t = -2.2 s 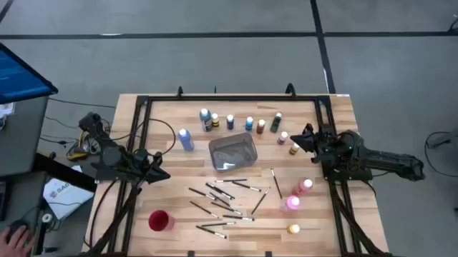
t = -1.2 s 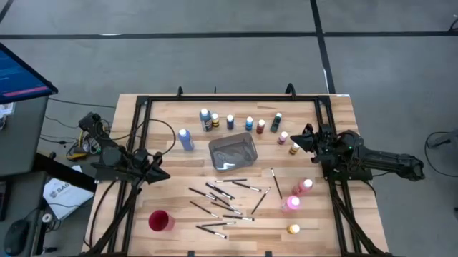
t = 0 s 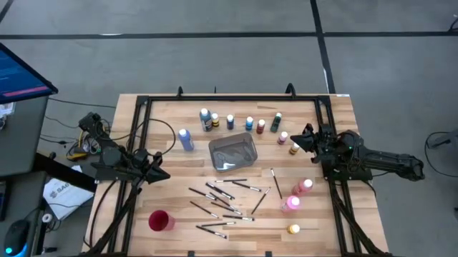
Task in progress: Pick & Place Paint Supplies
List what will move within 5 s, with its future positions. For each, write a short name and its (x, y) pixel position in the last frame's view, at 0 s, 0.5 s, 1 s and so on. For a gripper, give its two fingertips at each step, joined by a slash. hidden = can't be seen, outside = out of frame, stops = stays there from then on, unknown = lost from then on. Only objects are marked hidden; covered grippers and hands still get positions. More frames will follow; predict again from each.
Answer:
robot's left gripper: (169, 177)/(169, 177) (170, 172)/(170, 172) (164, 164)/(164, 164) (149, 172)/(149, 172) (148, 173)/(148, 173) (148, 173)/(148, 173) (148, 172)/(148, 172) (148, 172)/(148, 172) (148, 171)/(147, 171) stops
robot's right gripper: (290, 137)/(290, 137) (290, 137)/(290, 137) (305, 128)/(305, 128) (290, 127)/(290, 126) (280, 143)/(282, 141) (281, 161)/(285, 158) (270, 171)/(277, 165) (268, 171)/(275, 166) (270, 172)/(273, 169) (273, 170)/(274, 170) (264, 160)/(264, 160)

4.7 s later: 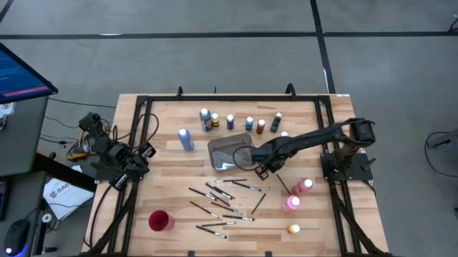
thin black paintbrush: (282, 182) (261, 177) (229, 170) (181, 197) (159, 212) (160, 216) (161, 219) stops
robot's right gripper: (272, 167)/(272, 167) (248, 154)/(248, 154) (215, 156)/(215, 156) (172, 186)/(172, 186) (152, 204)/(152, 204) (155, 208)/(155, 207) (162, 212)/(162, 200) (219, 185)/(225, 175) (257, 187)/(268, 181) (265, 185)/(277, 185) (262, 189)/(273, 189)

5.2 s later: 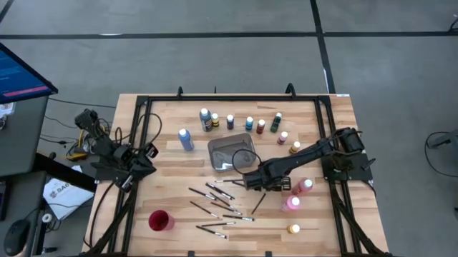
thin black paintbrush: (261, 201) (261, 201) (266, 195) (261, 191) (251, 194) (237, 199) stops
black paintbrush with wide silver ferrule: (247, 186) (247, 186) (247, 186) (247, 186) hidden hidden (247, 186) (247, 186) (247, 186) (244, 184) (228, 182)
robot's left gripper: (155, 170)/(154, 170) (159, 175)/(159, 176) (163, 179)/(163, 179) stops
robot's right gripper: (262, 189)/(272, 189) (265, 185)/(267, 185) (265, 178)/(265, 178) (262, 176)/(262, 176) (240, 173)/(240, 173) (245, 174)/(247, 173) (257, 191)/(264, 183) (260, 193)/(264, 183) (263, 189)/(264, 186) (263, 190)/(263, 190) (248, 188)/(248, 188)

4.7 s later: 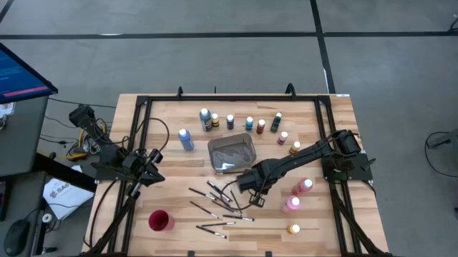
black paintbrush with wide silver ferrule: (242, 183) (219, 181) (198, 183) (181, 204) (168, 226) (162, 237) (161, 231) (161, 226) (163, 229) (164, 229) (160, 224)
robot's right gripper: (261, 189)/(261, 189) (235, 188)/(235, 188) (212, 202)/(212, 202) (199, 223)/(199, 223) (179, 249)/(179, 249) (169, 255)/(169, 255) (169, 243)/(169, 243) (171, 244)/(171, 244) (172, 247)/(172, 247) (173, 245)/(173, 245) (170, 238)/(172, 238)

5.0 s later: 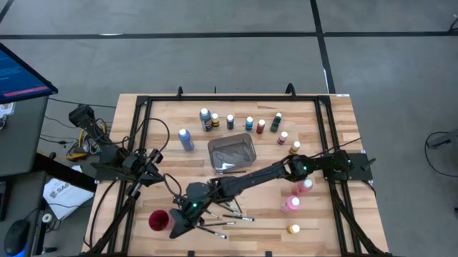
robot's left gripper: (164, 180)/(164, 180) (164, 180)/(164, 180) (164, 180)/(164, 180) (153, 174)/(153, 174) (113, 193)/(112, 193) (123, 157)/(123, 157) (82, 136)/(82, 137) (76, 142)/(76, 142) (92, 138)/(92, 138) (74, 140)/(74, 140) (79, 146)/(78, 146)
robot's right gripper: (170, 238)/(172, 238) (159, 221)/(160, 222) (180, 200)/(181, 196) (186, 192)/(187, 186) (189, 184)/(191, 179) (198, 178)/(201, 173) (220, 169)/(224, 164) (237, 180)/(242, 172) (231, 185)/(237, 176) (232, 190)/(238, 180) (228, 189)/(235, 179)

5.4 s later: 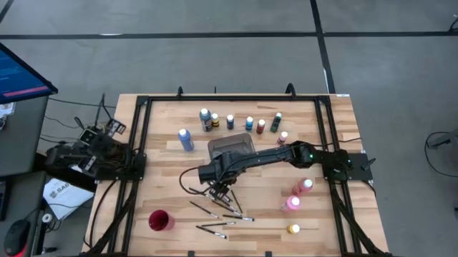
thin black paintbrush: (235, 202) (235, 202) (235, 202) (235, 202) (235, 202) (242, 197) (236, 198) (214, 202) (189, 207) (165, 212) (162, 213)
gray translucent plastic container: (232, 152) (232, 152) (231, 152) (230, 152) (214, 143) (214, 143) (216, 148) stops
robot's left gripper: (96, 145)/(96, 145) (119, 138)/(119, 138) (82, 137)/(82, 137) stops
robot's right gripper: (225, 187)/(231, 178) (225, 192)/(231, 183) (221, 189)/(228, 180) (225, 190)/(232, 182) (228, 187)/(230, 184) (231, 187)/(231, 187) (225, 187)/(225, 187) (172, 188)/(172, 188) (153, 196)/(153, 196) (152, 204)/(152, 204) (158, 205)/(158, 204)

